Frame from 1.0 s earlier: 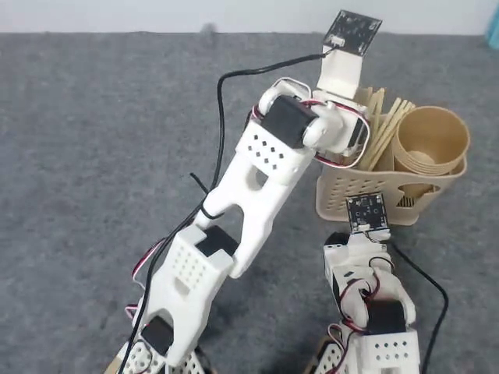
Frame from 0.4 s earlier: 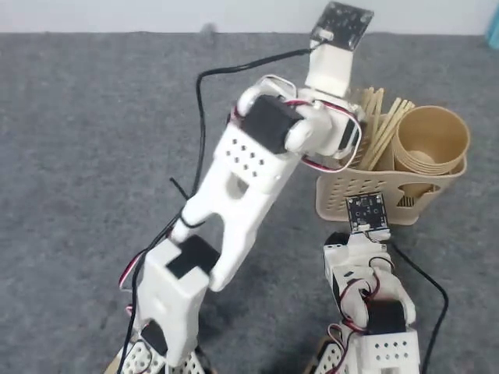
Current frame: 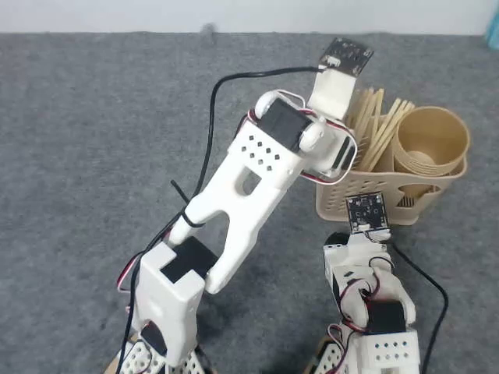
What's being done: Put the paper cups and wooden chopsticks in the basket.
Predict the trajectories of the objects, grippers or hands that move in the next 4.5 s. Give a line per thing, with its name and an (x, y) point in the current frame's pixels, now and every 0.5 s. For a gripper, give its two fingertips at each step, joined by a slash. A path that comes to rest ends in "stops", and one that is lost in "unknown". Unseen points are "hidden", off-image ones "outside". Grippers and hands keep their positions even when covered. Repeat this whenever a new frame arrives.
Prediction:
beige plastic basket: (388, 170) (377, 180) (324, 169) (305, 165) stops
stack of brown paper cups: (428, 146) (417, 165) (366, 153) (338, 145) stops
bundle of wooden chopsticks: (371, 137) (366, 143) (320, 131) (286, 132) stops
left gripper: (313, 157)/(332, 164) (313, 157)/(327, 164) (265, 140)/(278, 143) (173, 146)/(199, 146) (125, 168)/(160, 158) (100, 216)/(127, 201) (121, 226)/(142, 214) (136, 235)/(151, 227) (146, 245)/(157, 242) (150, 250)/(159, 249)
right gripper: (342, 240)/(356, 245) (342, 240)/(356, 245) (342, 240)/(356, 245) (342, 240)/(356, 245) (342, 242)/(356, 245) (368, 239)/(385, 246) (371, 244)/(384, 249) (368, 252)/(377, 254) (363, 256)/(370, 257) (361, 258)/(368, 258)

